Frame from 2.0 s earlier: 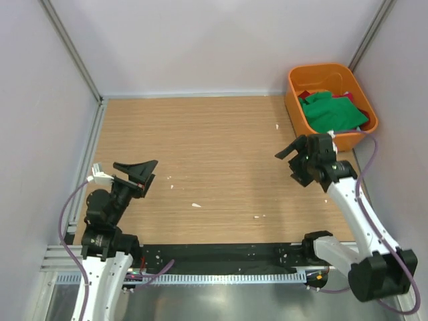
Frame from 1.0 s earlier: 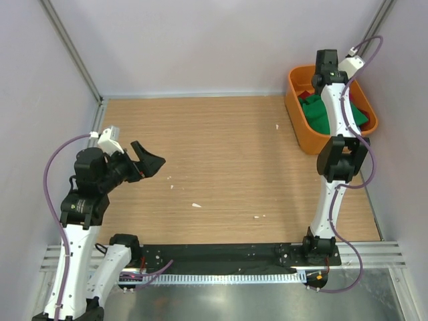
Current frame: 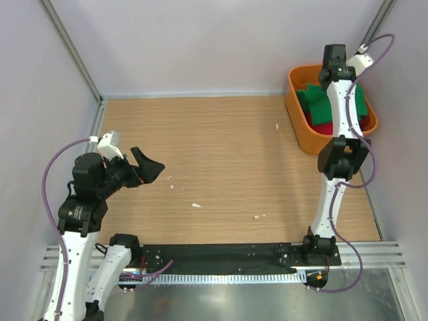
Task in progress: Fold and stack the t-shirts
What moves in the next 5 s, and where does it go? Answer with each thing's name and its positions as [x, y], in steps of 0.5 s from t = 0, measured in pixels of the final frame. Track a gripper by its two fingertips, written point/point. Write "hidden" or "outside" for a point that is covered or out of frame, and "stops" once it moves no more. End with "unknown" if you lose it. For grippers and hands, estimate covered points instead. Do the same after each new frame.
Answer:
green t-shirt: [332, 104] [305, 81] [228, 171] [227, 172] [227, 172] [227, 172] [217, 155] [199, 130] [185, 147] [194, 163] [202, 181]
robot's left gripper: [145, 168]/[164, 164] [142, 168]/[160, 163] [135, 171]/[151, 163] [166, 195]/[180, 184] [174, 191]/[185, 184] [181, 186]/[184, 184] [163, 144]/[163, 144] [97, 132]/[98, 132] [104, 106]/[105, 106] [74, 160]/[75, 160] [133, 126]/[144, 120]
robot's right gripper: [335, 88]/[335, 88] outside [244, 132]/[261, 142] [243, 177]/[258, 182] [226, 169]/[237, 171] [229, 165]/[231, 165] [247, 133]/[247, 133] [326, 103]/[326, 103] [291, 102]/[291, 102] [319, 142]/[319, 142] [278, 123]/[286, 128]

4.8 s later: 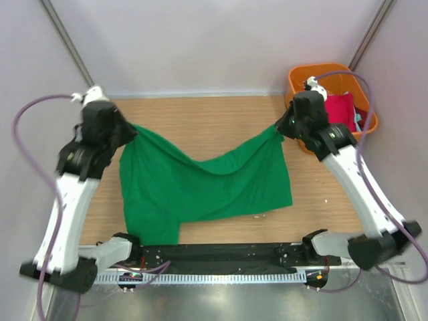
green t-shirt: [201, 187] [204, 168] [204, 168] [204, 168] [204, 168] [204, 168] [205, 167] [205, 165] stops
robot's left gripper: [131, 127]/[131, 127] [131, 160]/[146, 151] [138, 215]/[146, 207] [145, 230]/[152, 221] [146, 232]/[151, 224] [145, 229]/[149, 224] [148, 221]/[148, 220] [149, 204]/[150, 204] [148, 194]/[148, 194] [148, 192]/[148, 192] [147, 188]/[147, 188]
robot's right gripper: [279, 124]/[279, 124] [276, 141]/[291, 147] [272, 175]/[279, 177] [271, 178]/[278, 181] [272, 180]/[278, 183] [274, 184]/[280, 186] [274, 184]/[280, 187] [275, 189]/[281, 192] [275, 185]/[283, 191] [278, 186]/[284, 190] [278, 186]/[280, 187]

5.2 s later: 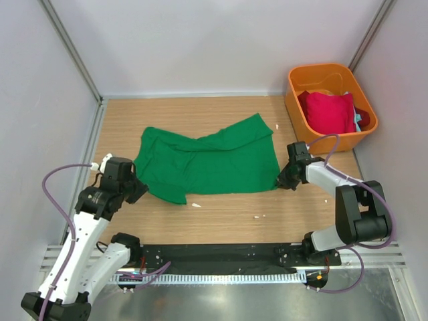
green t-shirt: [206, 162] [193, 145] [174, 123] [181, 157] [206, 177] [216, 161] [217, 152] [220, 154] [223, 156] stops
robot's left gripper: [146, 188]/[146, 187] [121, 116]/[121, 115] [66, 53]/[66, 53] outside [149, 88]/[149, 88] [151, 90]/[151, 90] [162, 110]/[162, 110] [161, 110]/[161, 110] [161, 129]/[161, 129] [161, 141]/[162, 141] [149, 152]/[161, 144]
robot's right gripper: [278, 186]/[278, 186] [279, 114]/[279, 114] [301, 81]/[301, 81] [323, 103]/[323, 103] [270, 123]/[270, 123] [263, 110]/[263, 110] [268, 93]/[268, 93] [269, 91]/[269, 91] [276, 95]/[276, 95] [277, 102]/[277, 102] [280, 102]/[290, 106]

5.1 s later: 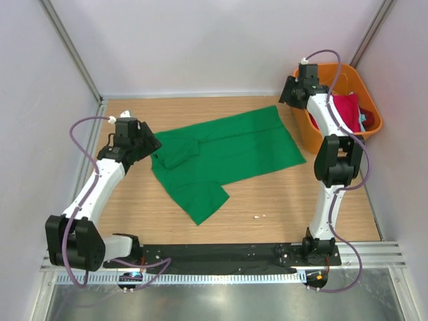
green t-shirt: [224, 159] [224, 159] [222, 158] [219, 156] [219, 156] [213, 159] [209, 162] stops
robot's left gripper: [149, 151]/[160, 143] [155, 149]/[161, 145] [140, 145]/[146, 140] [134, 146]/[142, 141] [157, 150]/[160, 148] [148, 146]/[153, 143] [142, 136]/[150, 131] [149, 155]/[158, 149] [150, 158]/[158, 152] [153, 157]/[156, 154] [156, 151]/[156, 151]
robot's right gripper: [278, 102]/[288, 105] [220, 144]/[230, 144] [196, 176]/[205, 175] [196, 162]/[207, 162] [229, 165]/[236, 165] [212, 183]/[219, 184] [190, 142]/[200, 142] [181, 151]/[188, 151] [180, 153]/[187, 153] [183, 151]/[183, 151] [188, 147]/[188, 147]

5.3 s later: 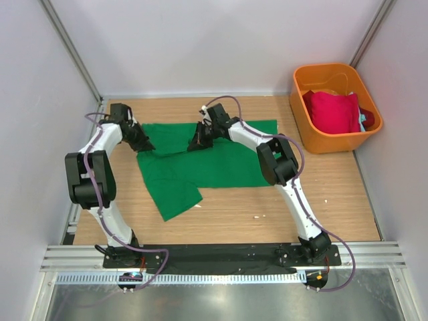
green t-shirt: [209, 162] [209, 163] [209, 164] [209, 165] [205, 163] [201, 161] [198, 160] stops
robot's left gripper: [154, 148]/[154, 148] [154, 159]/[155, 158] [152, 159]/[153, 159] [139, 153]/[148, 147] [139, 141]/[146, 136] [137, 135]/[137, 135] [128, 134]/[134, 129] [132, 150]/[137, 145] [138, 163]/[144, 159] [139, 166]/[145, 161] [131, 169]/[139, 162]
robot's right gripper: [189, 150]/[189, 150] [190, 150]/[190, 150] [194, 158]/[194, 158] [214, 139]/[221, 141] [250, 121]/[260, 123] [259, 121]/[270, 120] [259, 122]/[269, 122] [254, 125]/[264, 127] [250, 134]/[259, 137] [250, 135]/[259, 138] [256, 141]/[266, 144]

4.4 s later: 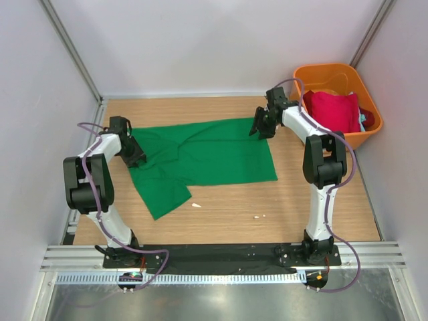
green t-shirt: [197, 159] [197, 159] [197, 159] [197, 159] [197, 159] [197, 159] [197, 159] [199, 155] [201, 150] [202, 146] [202, 144]
robot's left gripper: [139, 166]/[145, 161] [133, 168]/[141, 162] [136, 196]/[143, 190] [143, 209]/[148, 203] [146, 212]/[151, 205] [150, 206]/[150, 205] [148, 200]/[148, 200] [145, 201]/[145, 201] [142, 153]/[143, 153] [146, 130]/[147, 130] [148, 127]/[148, 127]
robot's right gripper: [250, 135]/[258, 138] [254, 138]/[263, 140] [262, 162]/[273, 165] [263, 170]/[273, 173] [264, 170]/[274, 173] [270, 173]/[279, 178] [271, 178]/[273, 180] [275, 186]/[276, 186] [271, 159]/[272, 159] [269, 150]/[270, 151] [271, 149]/[271, 149]

